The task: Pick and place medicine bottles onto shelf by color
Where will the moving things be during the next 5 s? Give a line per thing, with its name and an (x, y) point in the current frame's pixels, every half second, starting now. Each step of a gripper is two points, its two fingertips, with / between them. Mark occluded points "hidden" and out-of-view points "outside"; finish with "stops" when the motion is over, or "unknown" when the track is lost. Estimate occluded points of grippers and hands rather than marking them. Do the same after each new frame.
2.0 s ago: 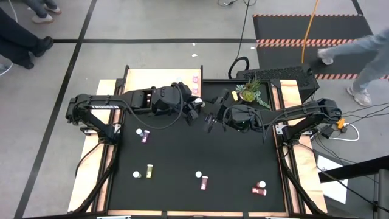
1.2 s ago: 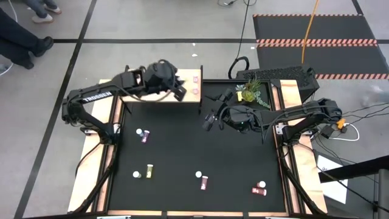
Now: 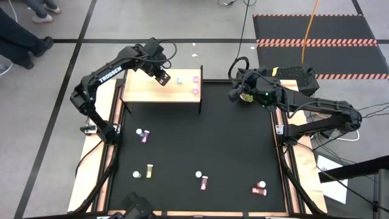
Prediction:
yellow bottle with white cap: hidden hidden hidden hidden (181, 100) (184, 104) (188, 110) (192, 111) (197, 103) (201, 98) (204, 95)
left gripper: (156, 71)/(161, 75) (156, 70)/(161, 75) (153, 69)/(158, 74) (151, 68)/(155, 73) (171, 88)/(170, 94) (181, 100)/(178, 106) (184, 106)/(181, 112) (187, 105)/(181, 113) (189, 90)/(175, 104) (198, 87)/(190, 101) (204, 86)/(202, 99)
right gripper: (233, 91)/(232, 78) (233, 91)/(232, 78) (233, 91)/(232, 78) (219, 93)/(224, 82) (200, 94)/(208, 85) (194, 102)/(201, 93) (194, 111)/(198, 104) (196, 116)/(197, 108) (199, 108)/(200, 101) (203, 105)/(205, 97) (206, 102)/(208, 95)

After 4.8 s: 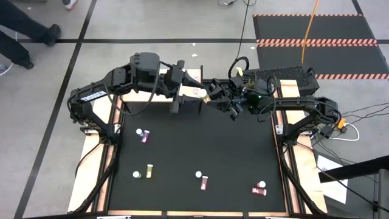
yellow bottle with white cap: (204, 96) (204, 94) (205, 92) (204, 87) (199, 79) (189, 68) (183, 70) (176, 73) (170, 75) hidden hidden
left gripper: (204, 87)/(201, 100) (204, 85)/(203, 97) (204, 83)/(204, 93) (204, 78)/(204, 87) (199, 70)/(200, 78) (190, 60)/(191, 67) (183, 63)/(185, 69) (175, 65)/(178, 71) (169, 67)/(172, 73) (164, 70)/(168, 75) (159, 73)/(163, 78)
right gripper: (206, 103)/(208, 96) (206, 101)/(208, 93) (206, 99)/(208, 91) (206, 95)/(208, 87) (203, 92)/(204, 81) (204, 90)/(203, 80) (207, 88)/(206, 78) (211, 86)/(210, 77) (214, 84)/(213, 75) (217, 82)/(215, 74) (220, 81)/(218, 72)

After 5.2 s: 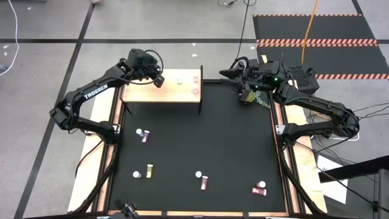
left gripper: (157, 74)/(162, 79) (157, 74)/(161, 78) (157, 74)/(161, 78) (157, 74)/(161, 79) (156, 74)/(161, 79) (156, 74)/(161, 79) (156, 74)/(161, 80) (154, 71)/(163, 80) (149, 68)/(158, 80) (152, 92)/(159, 103) (160, 130)/(167, 138)
right gripper: (221, 80)/(219, 72) (220, 78)/(220, 70) (222, 77)/(221, 69) (224, 74)/(224, 66) (226, 74)/(225, 66) (228, 74)/(227, 66) (228, 74)/(227, 66) (228, 75)/(227, 66) (228, 74)/(227, 66) (231, 92)/(230, 83) (234, 122)/(233, 113)

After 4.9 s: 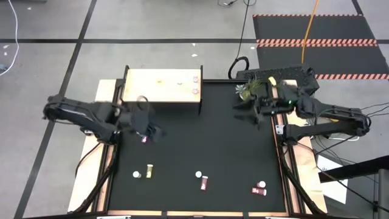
left gripper: (159, 127)/(165, 135) (165, 144)/(171, 151) (143, 159)/(150, 170) (137, 163)/(141, 174) (136, 163)/(140, 175) (146, 159)/(151, 171) (156, 155)/(162, 168) (169, 154)/(172, 168) (194, 163)/(195, 178) (211, 166)/(210, 184) (232, 171)/(226, 192)
right gripper: (234, 117)/(233, 108) (232, 142)/(232, 136) (217, 162)/(219, 157) (204, 170)/(207, 163) (197, 171)/(199, 164) (196, 164)/(199, 156) (199, 155)/(202, 147) (216, 143)/(218, 137) (226, 149)/(229, 145) (240, 163)/(243, 158) (255, 178)/(257, 170)

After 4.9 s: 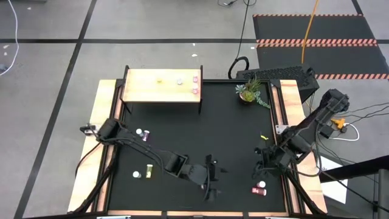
red bottle with white cap: (261, 184) (261, 184) (261, 184) (261, 184) (261, 184) (261, 184) (261, 184) (261, 184) (258, 184) (254, 183) (251, 183)
left gripper: (229, 172)/(222, 192) (244, 170)/(239, 190) (260, 168)/(255, 188) (254, 167)/(247, 186) (252, 164)/(244, 181) (249, 158)/(241, 175) (245, 151)/(238, 169) (240, 145)/(235, 162) (238, 143)/(233, 161) (236, 143)/(232, 160) (235, 142)/(230, 160)
right gripper: (253, 177)/(255, 169) (263, 182)/(263, 171) (274, 187)/(270, 173) (277, 191)/(270, 176) (270, 194)/(267, 180) (267, 194)/(264, 181) (264, 193)/(262, 181) (262, 193)/(260, 182) (263, 194)/(262, 182) stops

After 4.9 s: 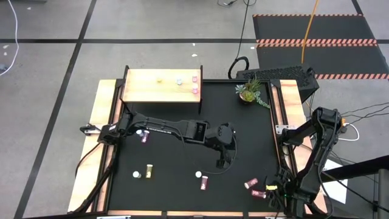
red bottle with white cap: (251, 183) (250, 182) (249, 181) (249, 181) (248, 181) (248, 181) (248, 182) (247, 180) (231, 164) (226, 150) (226, 145)
left gripper: (235, 142)/(230, 160) (234, 142)/(230, 160) (232, 141)/(228, 159) (225, 138)/(221, 156) (199, 122)/(196, 141) (172, 103)/(180, 121) (165, 104)/(174, 123) (163, 108)/(176, 128) (193, 116)/(191, 144) (214, 131)/(214, 154) (226, 133)/(226, 152)
right gripper: (267, 197)/(266, 181) (258, 190)/(255, 177) (254, 187)/(249, 175) (253, 185)/(248, 175) (253, 185)/(247, 175) (252, 184)/(247, 176) (252, 184)/(247, 177) (251, 182)/(248, 176) (235, 168)/(235, 161) (227, 156)/(230, 149) (226, 151)/(229, 144)

